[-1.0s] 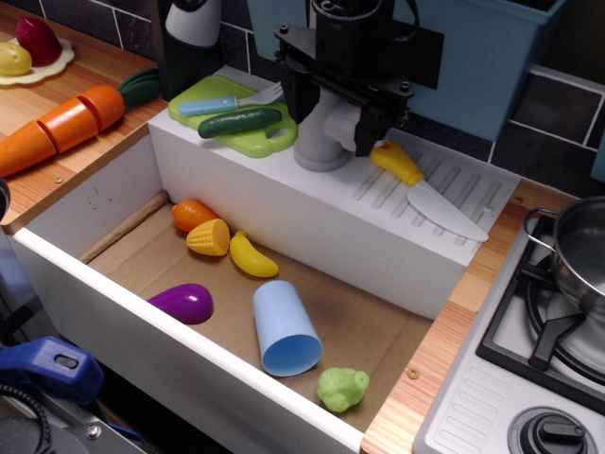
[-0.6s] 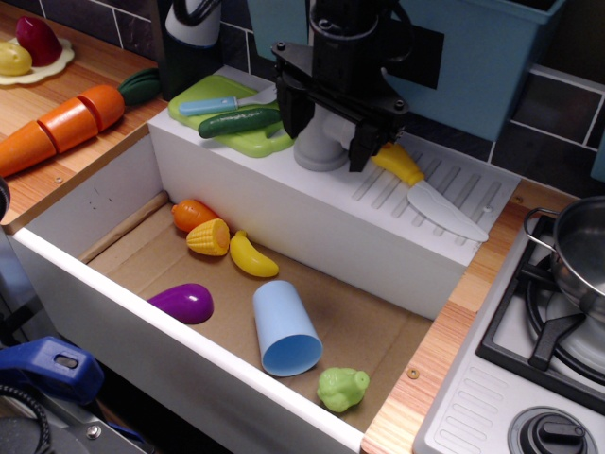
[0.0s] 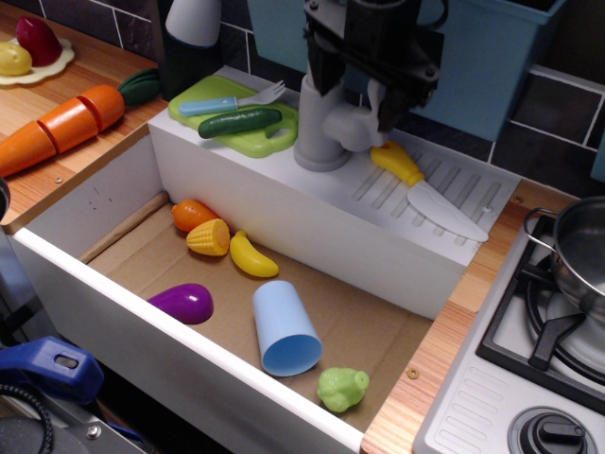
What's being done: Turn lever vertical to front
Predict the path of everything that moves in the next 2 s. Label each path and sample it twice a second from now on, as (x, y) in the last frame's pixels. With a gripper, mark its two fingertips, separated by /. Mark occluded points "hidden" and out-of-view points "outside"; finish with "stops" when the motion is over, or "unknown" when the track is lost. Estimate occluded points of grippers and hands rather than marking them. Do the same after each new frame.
grey faucet lever: (368, 115) (368, 115) (368, 115) (362, 126) (357, 135)
black robot gripper: (322, 96)/(384, 131) (341, 79)/(397, 110) (364, 92)/(394, 104) (346, 117)/(368, 126) (334, 146)/(354, 152)

